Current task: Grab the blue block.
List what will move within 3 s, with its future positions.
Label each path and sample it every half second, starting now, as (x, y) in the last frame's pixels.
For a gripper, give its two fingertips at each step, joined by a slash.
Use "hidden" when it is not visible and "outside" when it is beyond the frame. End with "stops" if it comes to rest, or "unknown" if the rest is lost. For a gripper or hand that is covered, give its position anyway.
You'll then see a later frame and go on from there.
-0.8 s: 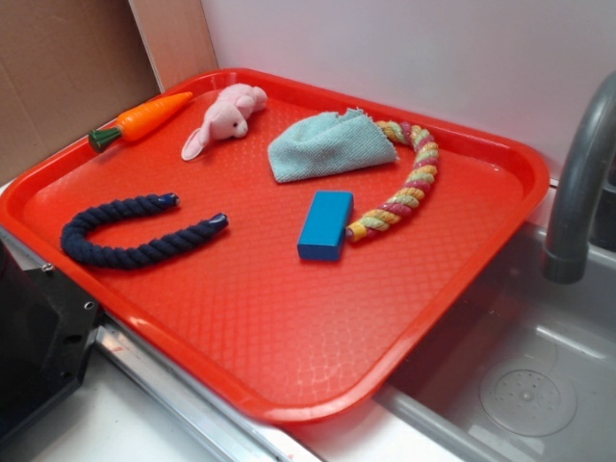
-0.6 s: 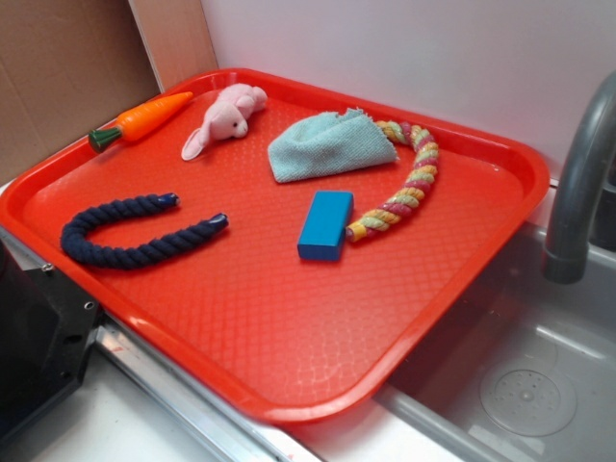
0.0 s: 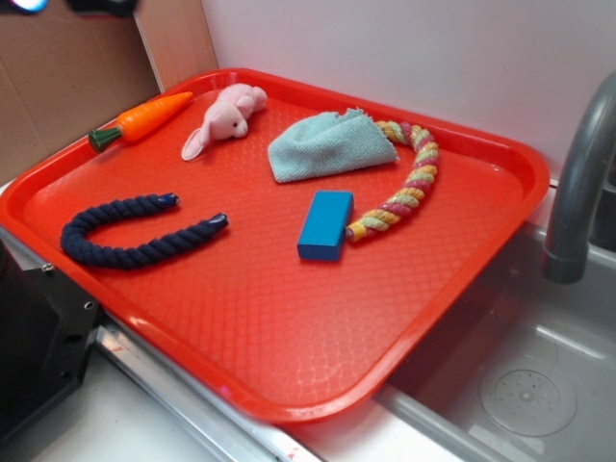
blue block: (325, 225) (325, 225) (325, 225) (326, 225) (343, 218) (340, 213) (287, 163)
robot's right gripper: (51, 20)/(124, 22) (185, 97)/(274, 87) (263, 177)/(352, 171) (298, 241)/(381, 248) (316, 244)/(386, 249) (319, 239)/(375, 243) (259, 181)/(314, 190)

